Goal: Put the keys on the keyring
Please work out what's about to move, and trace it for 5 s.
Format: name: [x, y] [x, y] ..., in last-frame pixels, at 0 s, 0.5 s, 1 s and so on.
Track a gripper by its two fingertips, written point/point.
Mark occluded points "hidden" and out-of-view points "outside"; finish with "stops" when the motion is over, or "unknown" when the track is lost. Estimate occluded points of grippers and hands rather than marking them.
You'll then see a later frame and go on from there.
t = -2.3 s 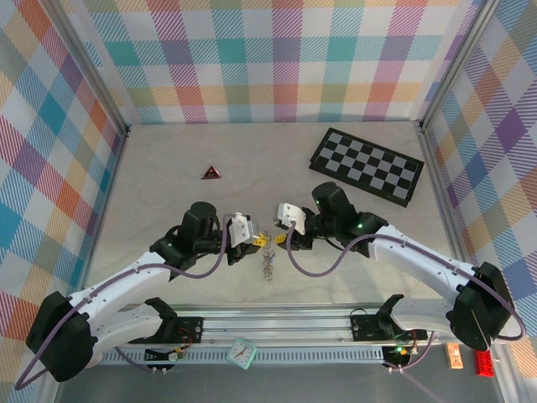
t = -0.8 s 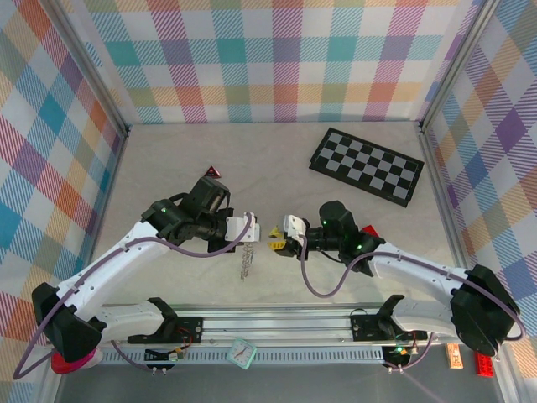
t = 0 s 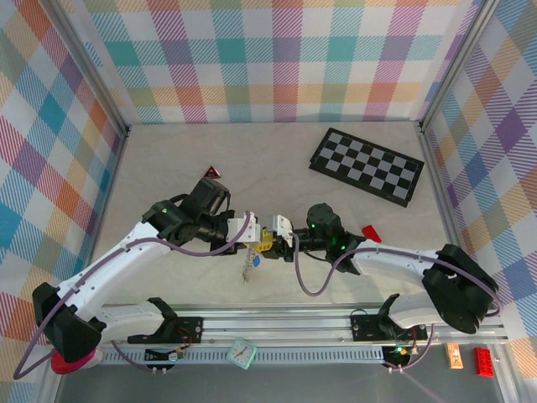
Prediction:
large metal keyring: [250, 258] [251, 258] [253, 258] [255, 258] [258, 260] [258, 259] [259, 256] [263, 261] [258, 261] [259, 263] [261, 265]
robot's left gripper: [249, 242]/[249, 242] [249, 243]/[249, 243] [252, 233]/[253, 247] [250, 228]/[254, 240] [251, 238]/[254, 248] [257, 243]/[257, 244] [257, 240]/[257, 240] [256, 246]/[256, 246] [255, 248]/[255, 248] [249, 230]/[252, 247] [249, 237]/[254, 247]
robot's right gripper: [254, 247]/[254, 240] [252, 246]/[252, 240] [252, 241]/[252, 241] [257, 242]/[257, 242] [258, 244]/[258, 244] [259, 244]/[259, 244] [265, 243]/[267, 232] [266, 249]/[266, 239] [257, 250]/[257, 246] [260, 246]/[260, 246] [263, 247]/[263, 247]

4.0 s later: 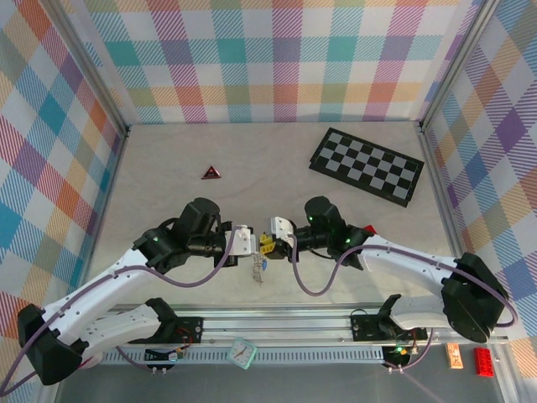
robot's left gripper: [255, 248]/[255, 248] [249, 230]/[253, 247] [249, 237]/[253, 247] [257, 243]/[259, 249] [258, 243]/[260, 251] [258, 242]/[261, 250] [261, 247]/[261, 248] [261, 249]/[261, 249] [262, 249]/[262, 249] [256, 242]/[260, 252] [257, 245]/[260, 252]
robot's right gripper: [257, 250]/[257, 246] [260, 246]/[260, 246] [263, 247]/[263, 246] [263, 249]/[263, 249] [263, 248]/[263, 248] [263, 250]/[263, 250] [263, 251]/[263, 248] [269, 251]/[269, 243] [264, 251]/[264, 247] stops

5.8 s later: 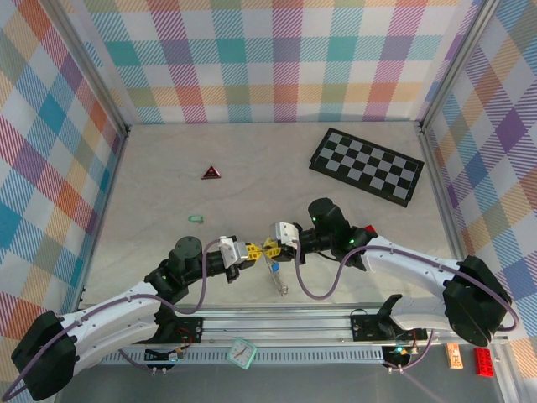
large metal keyring: [273, 269] [273, 269] [274, 269] [268, 266] [262, 263] [255, 247] [223, 229] [193, 220] [167, 213] [164, 216] [169, 213]
key with blue tag: [274, 264] [274, 262] [274, 261] [269, 258] [264, 255] [259, 242] [218, 221] [186, 212] [161, 206] [159, 207] [166, 202]
key with green tag: [196, 219] [196, 219] [196, 219] [196, 219] [196, 219] [196, 219] hidden hidden [196, 219] hidden [213, 239]
robot's left gripper: [262, 252]/[262, 252] [262, 253]/[262, 253] [262, 252]/[262, 253] [263, 251]/[264, 254] [262, 252]/[262, 252] [250, 232]/[250, 232] [208, 207]/[208, 207] [156, 198]/[156, 198] [142, 198]/[142, 198] [142, 197]/[142, 197] [148, 197]/[148, 197]
robot's right gripper: [265, 254]/[264, 248] [267, 252]/[267, 247] [266, 251]/[266, 251] [264, 253]/[264, 253] [268, 249]/[268, 238] [277, 228]/[281, 216] [255, 219]/[261, 210] [219, 227]/[225, 220] [198, 224]/[205, 217] [193, 223]/[198, 218] [216, 229]/[216, 229]

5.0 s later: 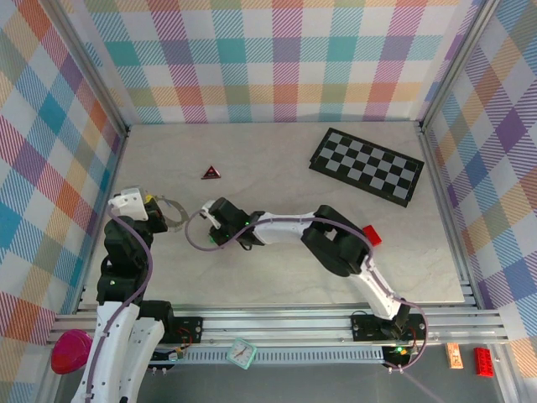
large metal keyring: [169, 213] [195, 215] [215, 224] [234, 234] [253, 245] stops
key with blue tag: [166, 202] [197, 207] [219, 218] [240, 231] [260, 243] [259, 244] [262, 245] [261, 245] [260, 245] [261, 243] [264, 241]
key with green tag: [213, 239] [252, 250] [267, 257] [278, 263] [288, 269] [288, 269] [288, 269] [288, 269] [289, 264] [288, 254] [279, 232]
robot's left gripper: [148, 197]/[148, 197] [180, 200]/[180, 200] [224, 215]/[224, 215] [243, 229]/[243, 229] [250, 232]/[250, 232] stops
robot's right gripper: [215, 229]/[216, 229] [259, 246]/[259, 246] [281, 259]/[281, 259] [291, 263]/[291, 263] [294, 264]/[294, 264] [289, 262]/[295, 260] [292, 263]/[297, 262] [292, 263]/[294, 263] [293, 263]/[293, 263] [289, 249]/[289, 249] [282, 228]/[282, 228]

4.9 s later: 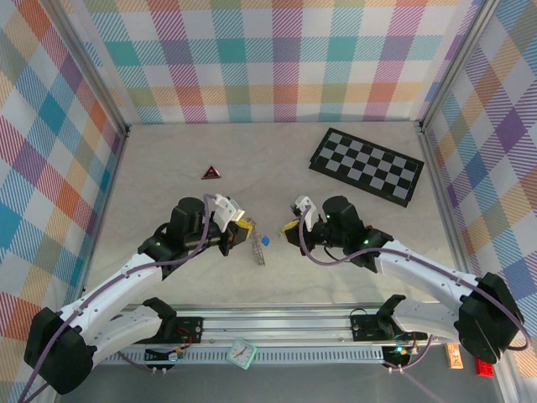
large metal keyring: [255, 243] [256, 251] stops
key with blue tag: [264, 240] [264, 247] [267, 249] [267, 250] stops
key with green tag: [281, 233] [272, 229] [266, 232] [264, 234] [263, 236] [263, 237] [274, 235] [288, 232] [285, 252] [288, 255] [289, 255]
robot's left gripper: [252, 228]/[252, 228] [257, 233]/[257, 233] [259, 234]/[259, 234] stops
robot's right gripper: [283, 230]/[283, 230] [273, 224]/[273, 224] [267, 227]/[267, 227] [262, 230]/[262, 230] [263, 227]/[263, 226] [266, 229]/[266, 229] [265, 233]/[265, 233] [286, 221]/[287, 221] [285, 248]/[285, 248] [280, 239]/[286, 231] [270, 241]/[271, 231]

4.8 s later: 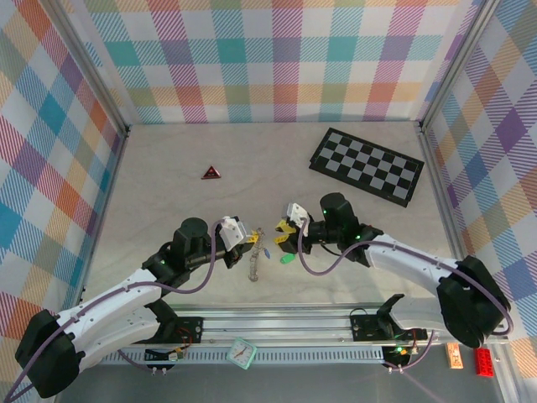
robot's right gripper: [274, 241]/[276, 230] [265, 238]/[266, 230] [262, 236]/[262, 234] [261, 236]/[261, 236] [260, 239]/[260, 236] [271, 241]/[271, 233] [273, 238]/[274, 230] [299, 240]/[306, 237] [298, 254]/[307, 254] [294, 254]/[302, 255] [293, 253]/[298, 253]

